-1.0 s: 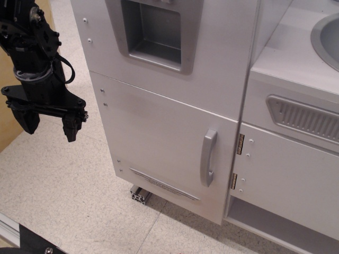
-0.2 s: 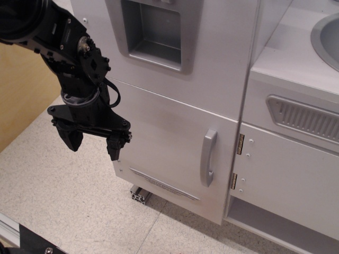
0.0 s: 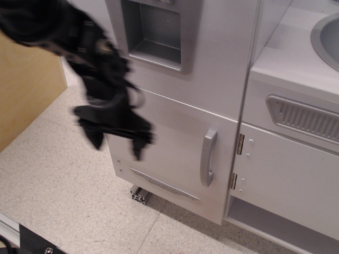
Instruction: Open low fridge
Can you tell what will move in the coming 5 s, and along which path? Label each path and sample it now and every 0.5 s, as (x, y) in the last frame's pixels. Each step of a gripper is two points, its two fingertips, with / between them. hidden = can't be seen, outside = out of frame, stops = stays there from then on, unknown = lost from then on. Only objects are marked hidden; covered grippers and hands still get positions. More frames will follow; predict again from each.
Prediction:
white lower fridge door: (165, 149) (165, 149) (165, 149) (165, 149) (162, 152) (153, 161) (144, 170) (144, 170) (144, 170) (122, 175) (78, 173)
black robot gripper: (98, 149)/(138, 160) (157, 155)/(197, 169) (175, 153)/(211, 169) (186, 158)/(209, 168) (182, 161)/(199, 170) (149, 160)/(174, 175) (115, 159)/(150, 181) (141, 143)/(177, 161) (170, 149)/(206, 165) (135, 164)/(168, 182) (87, 170)/(117, 190)

